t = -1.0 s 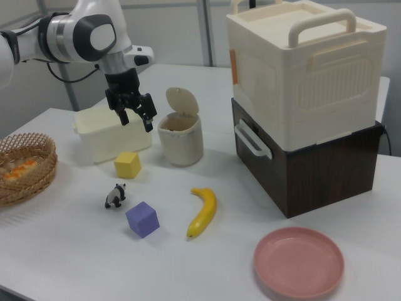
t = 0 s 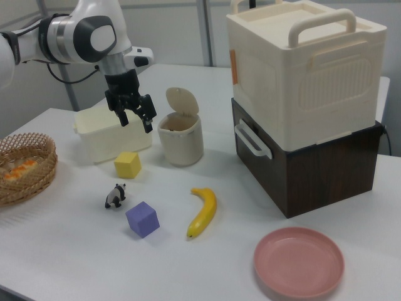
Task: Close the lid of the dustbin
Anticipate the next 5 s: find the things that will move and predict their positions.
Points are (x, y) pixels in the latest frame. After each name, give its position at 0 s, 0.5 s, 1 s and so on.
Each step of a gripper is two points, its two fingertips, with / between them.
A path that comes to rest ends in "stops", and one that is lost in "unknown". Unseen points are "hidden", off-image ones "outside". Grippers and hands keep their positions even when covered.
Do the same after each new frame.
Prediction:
cream dustbin lid: (182, 102) (182, 102) (182, 102) (182, 102) (182, 102) (182, 105) (180, 111) (179, 117) (179, 120) stops
black robot gripper: (125, 125)/(148, 132) (142, 102)/(155, 107) (159, 80)/(162, 81) (169, 78)/(171, 80) (177, 81)/(180, 82) (179, 90)/(182, 91) (177, 103)/(179, 104) (175, 114)/(177, 115) (174, 118)/(176, 120) (171, 119)/(174, 120) (161, 117)/(167, 118)

